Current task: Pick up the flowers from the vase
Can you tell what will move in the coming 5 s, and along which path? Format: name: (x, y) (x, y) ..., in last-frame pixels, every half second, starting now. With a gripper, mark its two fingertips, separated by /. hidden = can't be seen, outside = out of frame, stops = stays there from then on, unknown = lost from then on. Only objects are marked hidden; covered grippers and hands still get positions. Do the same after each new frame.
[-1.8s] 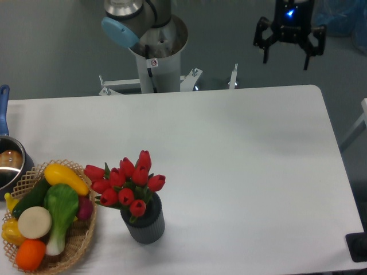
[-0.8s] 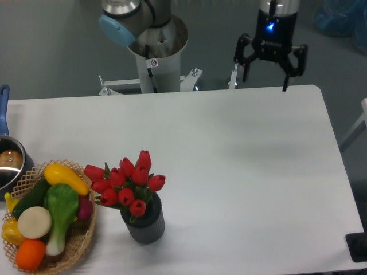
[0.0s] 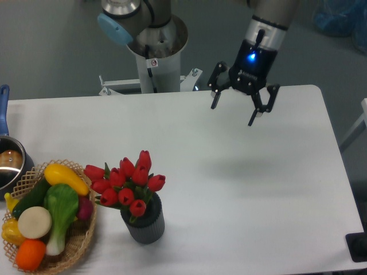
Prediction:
gripper: (249, 123)/(215, 108) (220, 159)/(190, 140) (197, 176)/(170, 152) (181, 182)/(156, 156) (173, 183)/(150, 157) (170, 189)/(148, 162) (161, 197)/(141, 169) (155, 203)/(136, 174) (148, 208)/(130, 178) (142, 208)/(125, 178) (141, 210)/(125, 182)

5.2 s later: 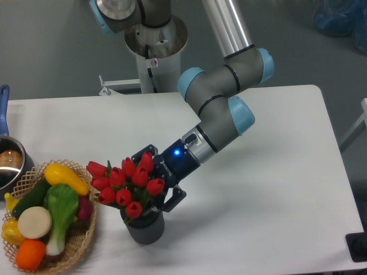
bouquet of red tulips: (127, 189) (124, 186) (121, 185) (122, 183) (122, 179) (122, 170) (121, 158) (118, 144) (130, 128) (166, 115) (239, 101)
gripper: (142, 211)/(125, 182) (137, 212)/(121, 181) (130, 208)/(120, 189) (132, 207)/(122, 189) (132, 203)/(121, 185) (131, 196)/(119, 178) (130, 190)/(117, 170) (127, 178)/(113, 158) (128, 159)/(112, 139) (160, 147)/(139, 127) (248, 131)/(223, 117)

